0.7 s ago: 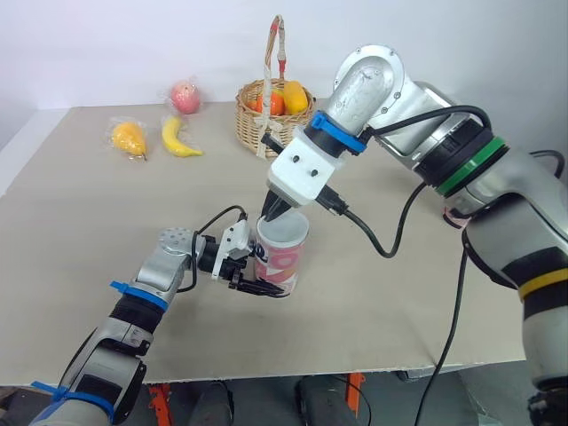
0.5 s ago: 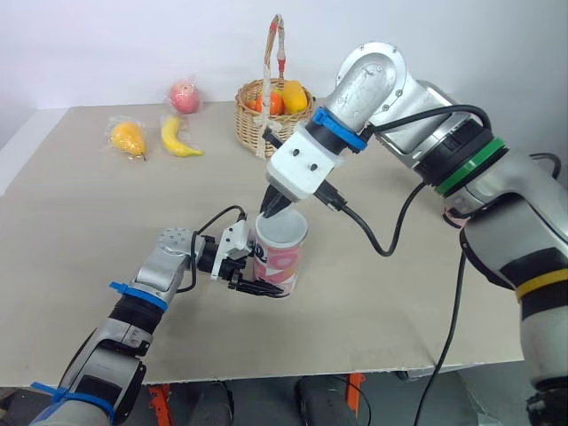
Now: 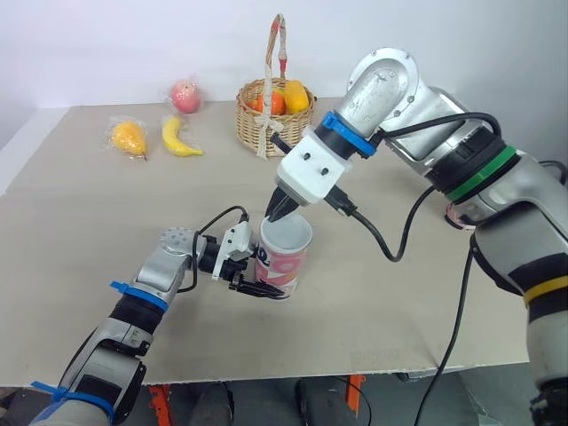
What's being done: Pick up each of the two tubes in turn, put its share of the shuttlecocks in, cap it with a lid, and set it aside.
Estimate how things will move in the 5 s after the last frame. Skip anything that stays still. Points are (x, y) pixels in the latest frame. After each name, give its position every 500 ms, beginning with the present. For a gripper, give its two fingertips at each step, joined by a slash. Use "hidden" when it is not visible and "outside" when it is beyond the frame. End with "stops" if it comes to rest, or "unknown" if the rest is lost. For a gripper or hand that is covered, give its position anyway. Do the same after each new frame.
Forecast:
round white tube lid: (286, 231) (286, 229) (289, 231) (286, 229) (284, 228) (284, 228) (282, 229) (280, 231) (275, 234) (274, 235) (279, 239)
left gripper: (282, 254)/(290, 296) (282, 254)/(290, 296) (282, 254)/(290, 296) (281, 253)/(289, 296) (281, 253)/(289, 295) (280, 253)/(288, 295) (279, 253)/(288, 295) (278, 255)/(287, 296) (275, 257)/(285, 298) (274, 256)/(287, 299) (254, 268)/(252, 310)
right gripper: (265, 217)/(270, 222) (265, 215)/(270, 220) (270, 217)/(274, 220) (251, 192)/(278, 222) (272, 177)/(283, 194) (276, 201)/(280, 208) (271, 221)/(275, 226) (267, 233)/(271, 237) (264, 238)/(269, 242) (307, 182)/(310, 188) (337, 203)/(349, 252)

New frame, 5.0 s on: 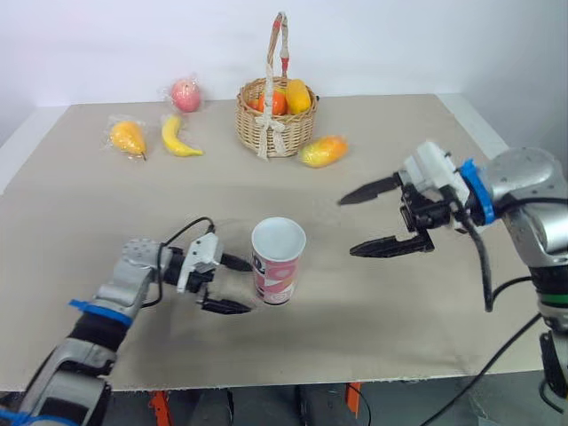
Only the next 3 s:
pink patterned shuttlecock tube: (277, 261) (280, 259) (283, 257) (272, 252) (329, 203) (394, 186) (423, 189)
round white tube lid: (279, 239) (281, 237) (285, 235) (271, 233) (340, 176) (411, 159) (443, 163)
left gripper: (254, 268)/(252, 310) (224, 261)/(227, 304) (203, 252)/(210, 296) (203, 245)/(214, 292) (244, 206)/(259, 249) (280, 177)/(299, 214) (297, 174)/(317, 209)
right gripper: (337, 203)/(349, 252) (305, 238)/(311, 284) (273, 256)/(277, 297) (262, 256)/(261, 292) (322, 204)/(300, 229) (390, 184)/(360, 200) (422, 189)/(383, 206)

